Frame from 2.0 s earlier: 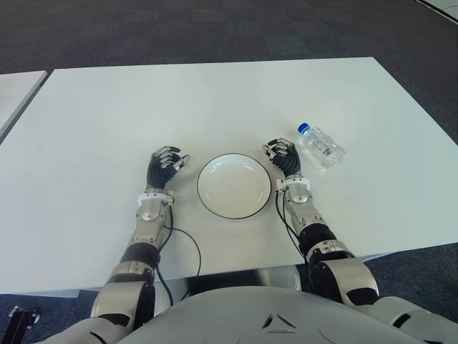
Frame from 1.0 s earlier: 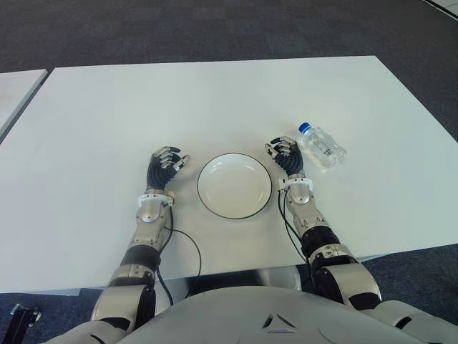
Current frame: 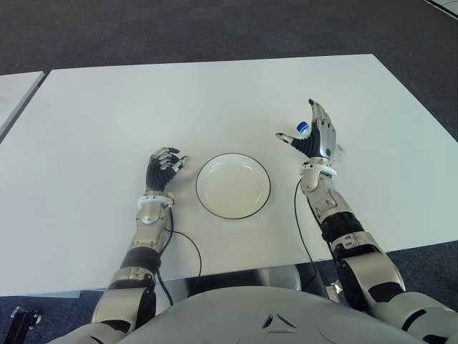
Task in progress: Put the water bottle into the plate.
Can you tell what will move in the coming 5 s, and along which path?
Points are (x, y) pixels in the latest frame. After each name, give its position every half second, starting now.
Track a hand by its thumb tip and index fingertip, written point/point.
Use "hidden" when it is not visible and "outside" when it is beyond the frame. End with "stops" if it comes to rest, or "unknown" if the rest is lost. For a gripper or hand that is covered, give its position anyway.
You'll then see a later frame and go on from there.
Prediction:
clear water bottle with blue cap: (322, 145) (322, 145) (323, 145) (324, 146) (325, 148) (327, 148) (326, 147) (323, 142) (314, 138) (294, 132) (262, 125)
right robot hand: (276, 135)/(310, 100) (285, 133)/(315, 113) (291, 133)/(319, 121) (296, 136)/(324, 127) (300, 140)/(329, 133) (302, 146)/(333, 135) (303, 145)/(333, 133) (298, 138)/(329, 128) (289, 134)/(319, 123) (269, 130)/(296, 113) (235, 129)/(260, 102)

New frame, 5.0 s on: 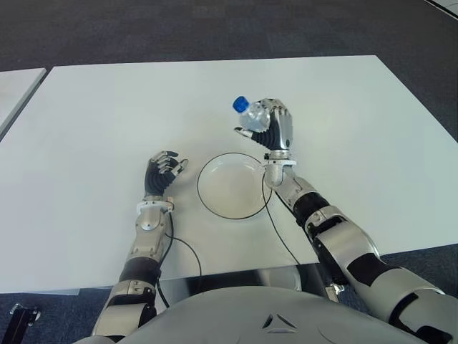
clear water bottle with blue cap: (262, 125) (239, 144) (232, 164) (233, 168) (234, 171) (236, 172) (236, 173) (235, 173) (235, 172) (236, 173) (237, 179)
right robot hand: (235, 129)/(260, 102) (216, 158)/(230, 125) (217, 183)/(218, 147) (220, 187)/(219, 151) (222, 191)/(220, 155) (221, 193)/(220, 157) (220, 194)/(220, 158) (219, 195)/(219, 158) (218, 192)/(216, 154) (216, 185)/(214, 144) (218, 177)/(220, 132)

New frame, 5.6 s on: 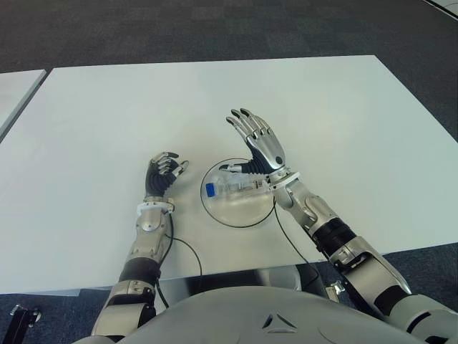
right robot hand: (220, 168)/(227, 118) (242, 162)/(259, 117) (263, 157)/(289, 118) (271, 156)/(296, 127) (277, 157)/(297, 136) (275, 157)/(290, 141) (273, 155)/(284, 141) (276, 149)/(284, 139) (280, 143)/(283, 135) (280, 141)/(281, 135) (279, 142)/(279, 137)

